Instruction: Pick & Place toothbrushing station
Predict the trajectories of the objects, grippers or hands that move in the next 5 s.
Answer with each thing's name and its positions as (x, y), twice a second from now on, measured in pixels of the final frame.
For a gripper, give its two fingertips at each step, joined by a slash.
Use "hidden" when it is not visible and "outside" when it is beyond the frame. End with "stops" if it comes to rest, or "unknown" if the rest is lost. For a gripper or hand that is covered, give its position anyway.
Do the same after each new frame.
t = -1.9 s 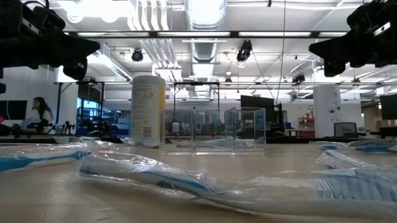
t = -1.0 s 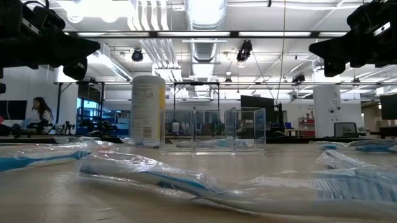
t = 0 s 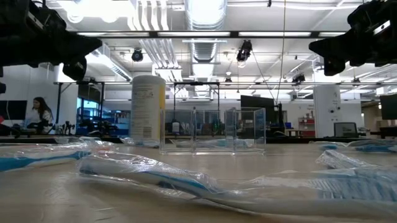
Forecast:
robot's left gripper: (101, 47)/(101, 46) (101, 38)/(100, 37) (99, 32)/(99, 31) (100, 46)/(100, 46) (118, 44)/(118, 44) (140, 35)/(140, 35) (115, 72)/(115, 73) (100, 95)/(96, 95) (93, 112)/(87, 111) (96, 124)/(92, 125) (93, 123)/(95, 126)

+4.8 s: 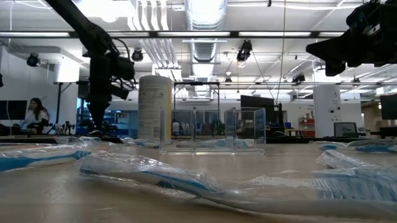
small teal mouthwash bottle: (92, 141) (92, 141) (92, 141) (92, 141) (93, 141) (98, 138) (109, 102) (127, 27) hidden hidden hidden
robot's left gripper: (99, 122)/(98, 125) (93, 127)/(95, 130) (91, 127)/(88, 132) (96, 135)/(94, 141) (94, 143)/(93, 147) (100, 137)/(101, 139) (112, 99)/(114, 99) (129, 24)/(130, 22) outside outside outside
robot's right gripper: (306, 49)/(306, 49) (306, 48)/(306, 49) (306, 48)/(306, 48) (306, 48)/(306, 49) (306, 48)/(306, 48) (306, 48)/(306, 48) (306, 48)/(306, 48) (306, 42)/(306, 42) (290, 13)/(287, 19) outside/(241, 1) outside/(216, 2)

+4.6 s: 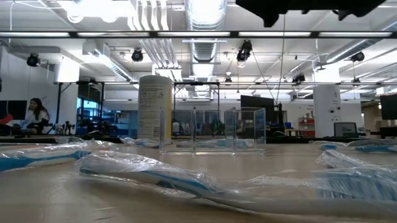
small teal mouthwash bottle: hidden hidden hidden hidden hidden hidden hidden hidden (223, 12) (224, 18) (214, 33)
robot's left gripper: outside outside outside outside outside outside outside outside outside (177, 0)/outside (193, 12)/(195, 9)
robot's right gripper: outside/(233, 1) outside outside outside outside outside outside outside (223, 21)/(223, 22) (233, 35)/(233, 33) (221, 52)/(222, 48)

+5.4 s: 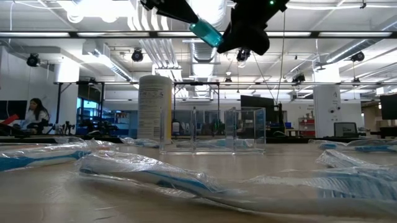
small teal mouthwash bottle: (208, 35) (207, 34) (205, 32) (197, 20) (182, 1) hidden hidden hidden hidden hidden (189, 0)
robot's left gripper: (190, 17)/(194, 16) (196, 16)/(199, 14) (200, 23)/(201, 23) (186, 7)/(187, 6) outside outside outside outside outside outside outside
robot's right gripper: (218, 50)/(218, 46) (215, 46)/(215, 42) (216, 47)/(216, 44) (225, 33)/(227, 26) outside outside/(212, 10) outside/(197, 1) outside/(194, 1) outside outside outside

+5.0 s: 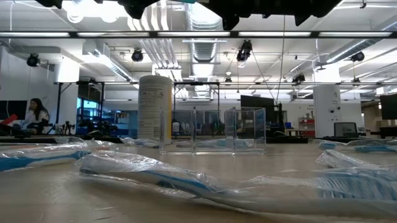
small teal mouthwash bottle: (189, 0) (199, 8) (208, 16) (221, 49) (214, 66) (209, 84) (208, 95) (208, 104) (208, 114) (208, 125) (203, 125)
robot's left gripper: outside outside outside (140, 28)/(139, 25) (131, 48)/(131, 47) (126, 47)/(126, 47) (126, 48)/(126, 47) (125, 53)/(125, 52) (128, 53)/(128, 53) (128, 55)/(128, 55) (127, 59)/(127, 58)
robot's right gripper: outside outside (220, 4)/(217, 8) (232, 40)/(230, 42) (222, 52)/(220, 55) (215, 69)/(213, 72) (215, 78)/(213, 80) (216, 85)/(214, 86) (217, 100)/(214, 100) (218, 110)/(216, 110) (210, 110)/(206, 111)

